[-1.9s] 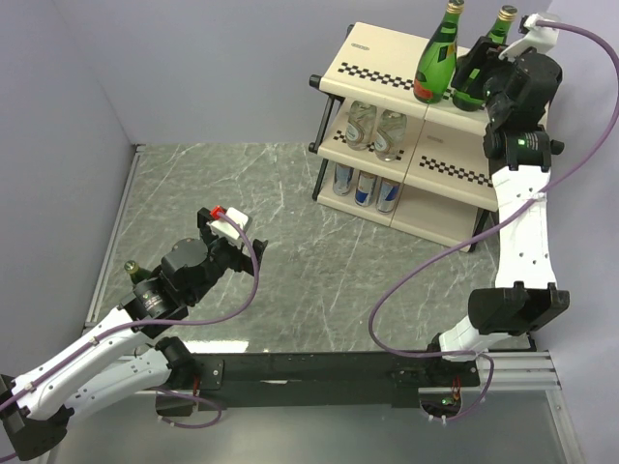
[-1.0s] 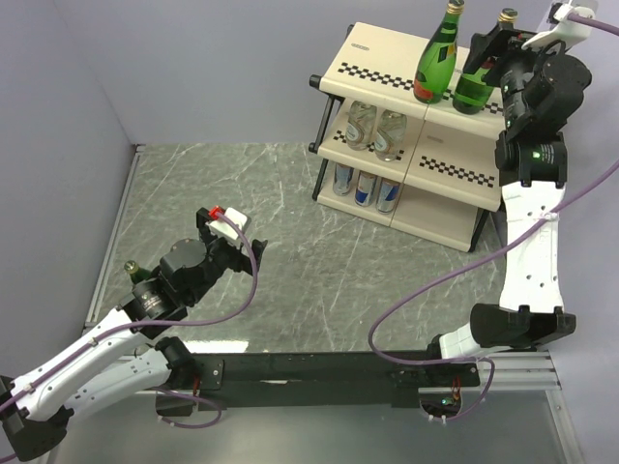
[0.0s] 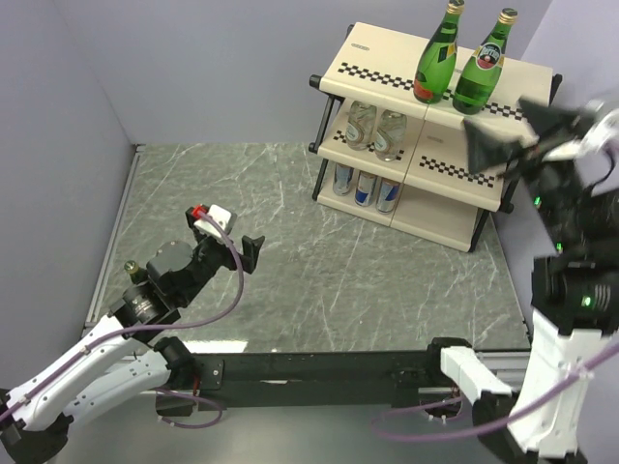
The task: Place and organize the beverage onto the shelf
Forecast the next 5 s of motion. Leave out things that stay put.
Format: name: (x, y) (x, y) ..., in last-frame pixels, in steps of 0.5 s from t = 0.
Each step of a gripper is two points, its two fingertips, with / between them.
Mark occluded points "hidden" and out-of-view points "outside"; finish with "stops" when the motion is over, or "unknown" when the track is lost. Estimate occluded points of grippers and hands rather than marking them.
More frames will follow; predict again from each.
green bottle with yellow label: (148, 284) (148, 284) (148, 284) (148, 284) (148, 284) (148, 284) (148, 284) (148, 284) (150, 282) (154, 278) (205, 259)
robot's left gripper: (228, 218)/(263, 236) (224, 229)/(256, 241) (187, 243)/(217, 240) (149, 231)/(186, 218) (144, 255)/(182, 235) (143, 271)/(174, 244) (135, 283)/(159, 251) (120, 280)/(140, 249) (120, 273)/(135, 250) (128, 268)/(135, 260) (184, 237)/(194, 233)
robot's right gripper: (465, 112)/(516, 94) (364, 232)/(375, 210) (331, 271)/(334, 254) (331, 276)/(334, 257) (333, 275)/(336, 255) (332, 277)/(335, 257) (333, 276)/(336, 256) (333, 278)/(336, 258) (334, 278)/(337, 258) (334, 277)/(337, 257) (333, 285)/(335, 262)

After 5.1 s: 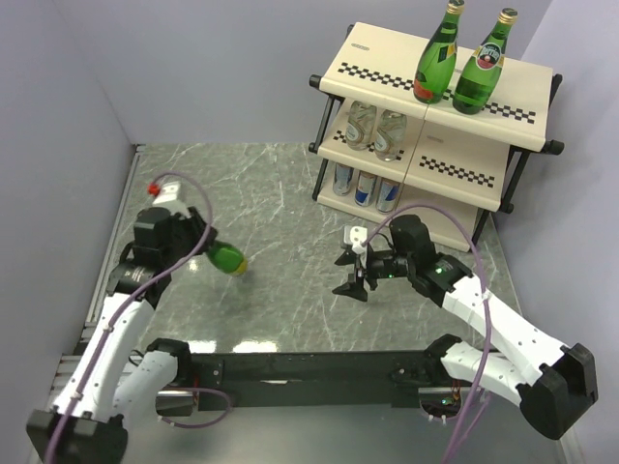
green bottle with yellow label: (220, 253) (275, 241) (306, 231) (313, 231) (316, 231) (316, 231) (317, 232) (320, 235) (338, 228) (377, 205) (453, 160)
robot's left gripper: (207, 232)/(216, 231) (266, 213)/(276, 214) (295, 203)/(304, 204) (302, 201)/(312, 201) (304, 202)/(313, 202) (303, 201)/(313, 202) (307, 197)/(321, 197) (300, 191)/(327, 191) (258, 160)/(294, 161) (214, 187)/(254, 191) (210, 210)/(249, 219)
robot's right gripper: (332, 291)/(334, 264) (311, 271)/(321, 238) (296, 245)/(313, 218) (293, 239)/(312, 215) (292, 236)/(311, 213) (292, 237)/(309, 217) (294, 240)/(310, 220) (298, 239)/(314, 220) (307, 244)/(322, 225) (350, 213)/(370, 195) (424, 152)/(458, 141)

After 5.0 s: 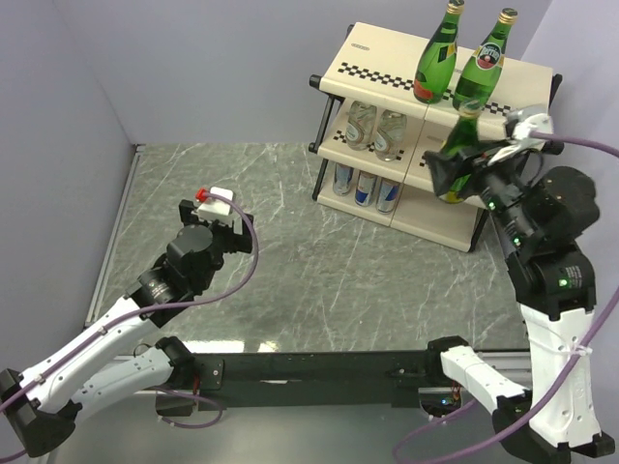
green bottle with yellow label: (458, 157) (515, 117) (561, 79) (553, 73) (544, 74) (538, 76) (533, 77) stops
robot's left gripper: (210, 210)/(249, 219) (219, 212)/(256, 224) stops
robot's right gripper: (429, 149)/(463, 139) (491, 106)/(532, 108) (538, 66)/(577, 74) (527, 65)/(562, 74) (520, 66)/(553, 73) (516, 66)/(549, 71) (506, 68)/(539, 72) (507, 69)/(541, 73) (508, 70)/(541, 75) (520, 50)/(560, 55) (537, 26)/(584, 29)

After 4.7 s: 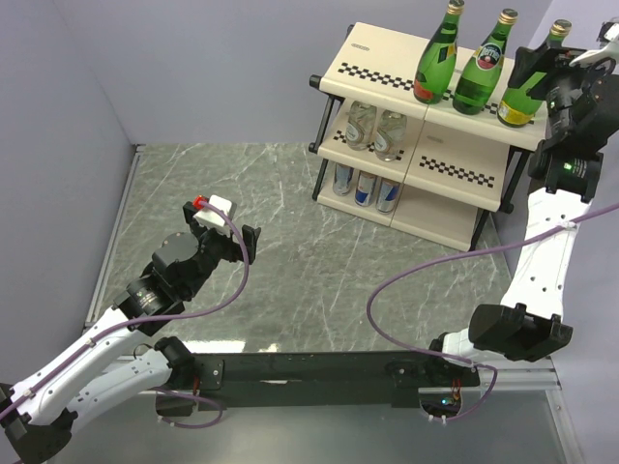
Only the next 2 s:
robot's left gripper: (222, 213)/(259, 228) (221, 213)/(258, 227) (220, 212)/(256, 227) (196, 204)/(233, 208) (193, 206)/(231, 209)
robot's right gripper: (522, 47)/(563, 52) (547, 17)/(598, 20) (528, 64)/(591, 53) (430, 200)/(464, 184) (451, 216)/(487, 219)

